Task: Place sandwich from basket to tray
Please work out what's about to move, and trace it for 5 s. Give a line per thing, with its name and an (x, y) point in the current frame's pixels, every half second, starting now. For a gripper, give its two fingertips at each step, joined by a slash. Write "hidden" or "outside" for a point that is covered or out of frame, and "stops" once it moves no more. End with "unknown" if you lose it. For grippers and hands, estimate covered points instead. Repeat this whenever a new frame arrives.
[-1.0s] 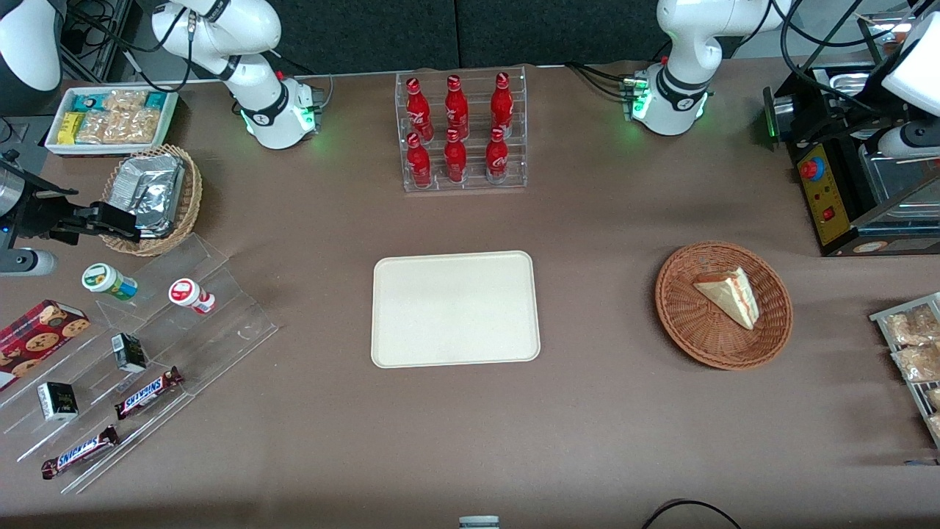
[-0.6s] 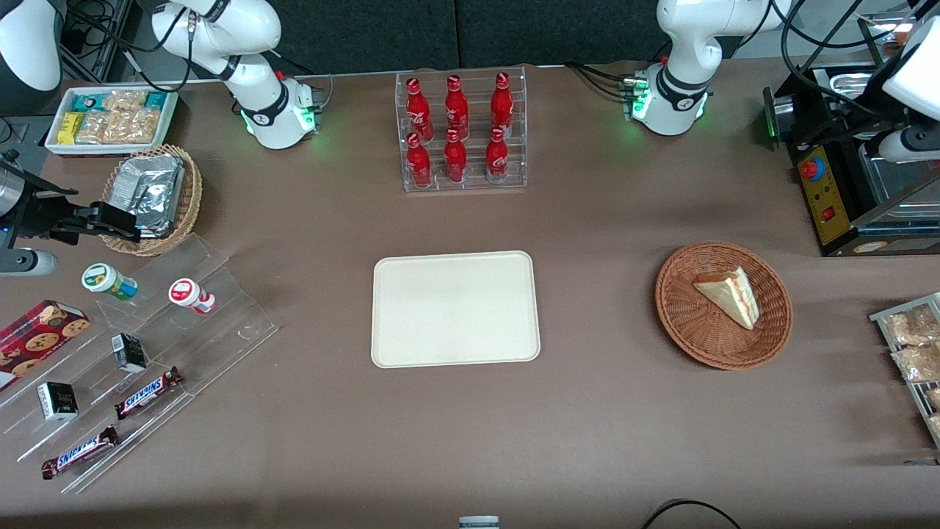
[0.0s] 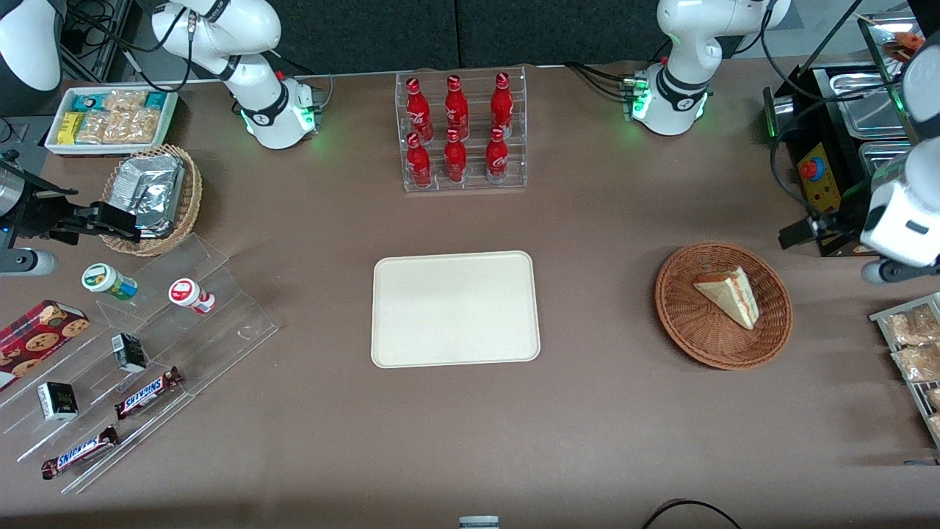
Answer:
triangular sandwich: (730, 295) (730, 295) (730, 295) (730, 295) (730, 295) (730, 295) (734, 292) (741, 286) (699, 281) (614, 277) (539, 283)
gripper: (784, 243)/(837, 228) (765, 286)/(801, 259) (750, 298)/(775, 267) (736, 294)/(760, 265) (728, 295)/(750, 267) (721, 296)/(742, 269) (726, 292)/(733, 281) (739, 283)/(746, 274) (714, 256)/(725, 248) (617, 238)/(628, 233) (529, 257)/(537, 256)

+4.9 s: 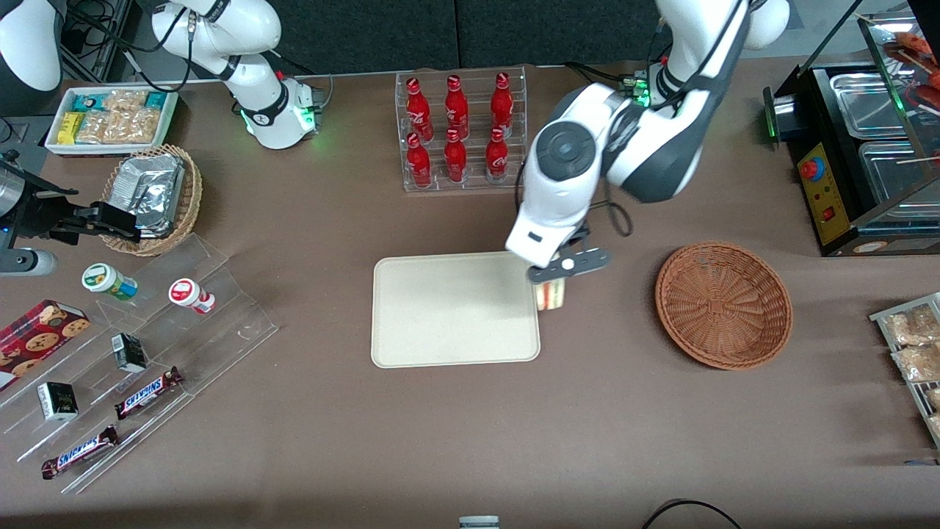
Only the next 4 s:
triangular sandwich: (549, 282) (495, 290) (483, 298) stops
gripper: (541, 255)/(548, 253) (491, 267)/(497, 266) (479, 281)/(485, 280) (481, 288)/(487, 287) (474, 289)/(486, 287) (460, 292)/(500, 284) (521, 281)/(567, 263) (634, 263)/(687, 243) (773, 210)/(834, 200)

